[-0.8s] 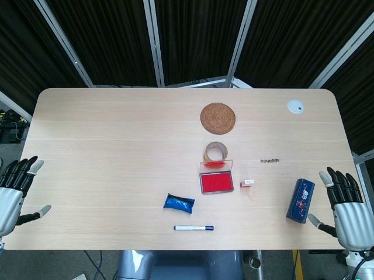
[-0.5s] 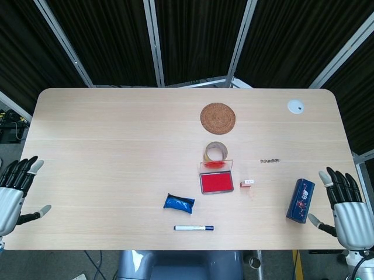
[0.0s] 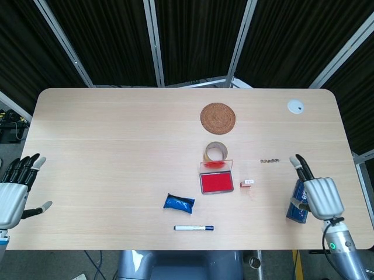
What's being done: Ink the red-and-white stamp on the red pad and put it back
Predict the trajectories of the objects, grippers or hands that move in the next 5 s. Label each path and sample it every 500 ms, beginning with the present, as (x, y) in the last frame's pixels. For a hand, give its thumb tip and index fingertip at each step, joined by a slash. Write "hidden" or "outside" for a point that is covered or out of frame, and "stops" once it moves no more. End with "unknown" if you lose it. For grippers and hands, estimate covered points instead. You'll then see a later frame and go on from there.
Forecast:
red-and-white stamp: (247, 183) (247, 183) (247, 183) (247, 183) (247, 183) (237, 180) (220, 180) (211, 181) (212, 182) (213, 183) (216, 178)
left robot hand: (51, 202)/(45, 158) (54, 201)/(50, 157) stops
right robot hand: (292, 199)/(291, 157) (273, 192)/(270, 164) (256, 187)/(252, 172) (250, 187)/(245, 177) (247, 186)/(244, 178) (236, 181)/(235, 174) (219, 182)/(217, 175) (210, 183)/(207, 176) (211, 184)/(208, 177) (212, 185)/(209, 178) (216, 180)/(213, 173)

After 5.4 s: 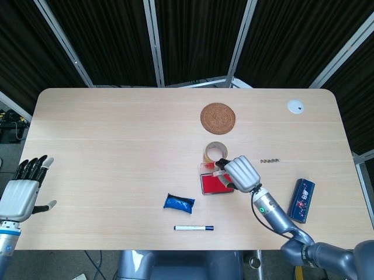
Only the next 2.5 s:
red-and-white stamp: (219, 174) (238, 176) (248, 180) (249, 183) stops
right robot hand: (219, 177)/(216, 169) (238, 178)/(236, 171) (248, 182)/(246, 175) (251, 188)/(246, 177) (252, 188)/(246, 175) (263, 187)/(260, 162)

